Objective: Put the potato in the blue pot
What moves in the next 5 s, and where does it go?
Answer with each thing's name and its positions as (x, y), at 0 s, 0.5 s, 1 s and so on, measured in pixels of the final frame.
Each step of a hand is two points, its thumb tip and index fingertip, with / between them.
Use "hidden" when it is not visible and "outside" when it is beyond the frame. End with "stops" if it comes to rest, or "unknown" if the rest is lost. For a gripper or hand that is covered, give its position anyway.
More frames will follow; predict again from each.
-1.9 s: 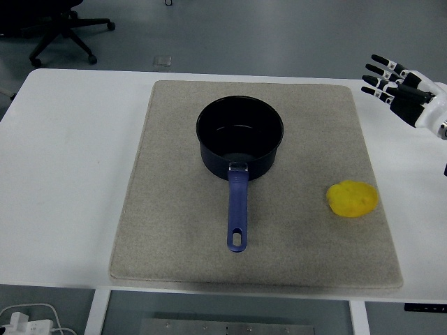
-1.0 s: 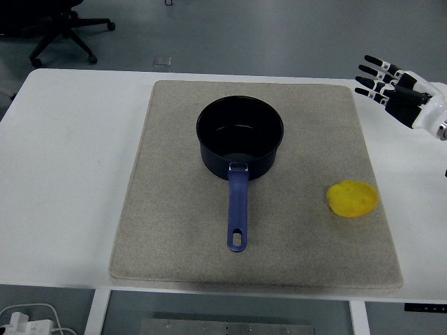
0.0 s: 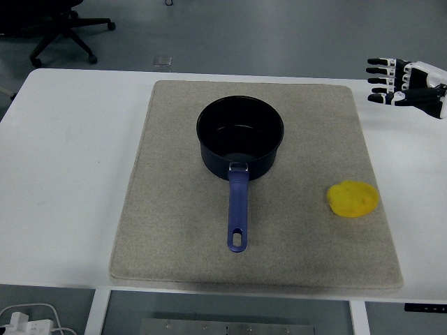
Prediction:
yellow potato: (352, 199) (352, 199) (352, 199) (352, 199) (352, 199) (352, 199) (352, 199) (352, 199) (355, 195) (352, 158) (329, 122)
black and white robot hand: (368, 98)/(368, 61) (374, 126)/(362, 82) (384, 153)/(359, 108) (391, 172)/(359, 125) (371, 197)/(342, 149) (359, 209)/(332, 161) (355, 218)/(328, 172) (356, 220)/(333, 183) (357, 216)/(336, 180) (354, 180)/(331, 144) (332, 144)/(308, 107)

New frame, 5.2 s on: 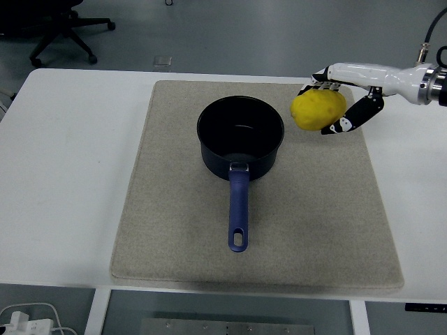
yellow potato: (318, 110) (272, 101) (236, 104) (235, 114) (240, 120) (235, 124) (224, 140) stops
black and white robot hand: (321, 132)/(298, 95) (277, 122)/(253, 87) (242, 124)/(217, 89) (243, 132)/(218, 99) (248, 137)/(224, 104) (245, 136)/(221, 103) (245, 131)/(217, 94) (266, 80)/(251, 34) (304, 74)/(307, 33) (315, 73)/(326, 44) (329, 73)/(344, 51)

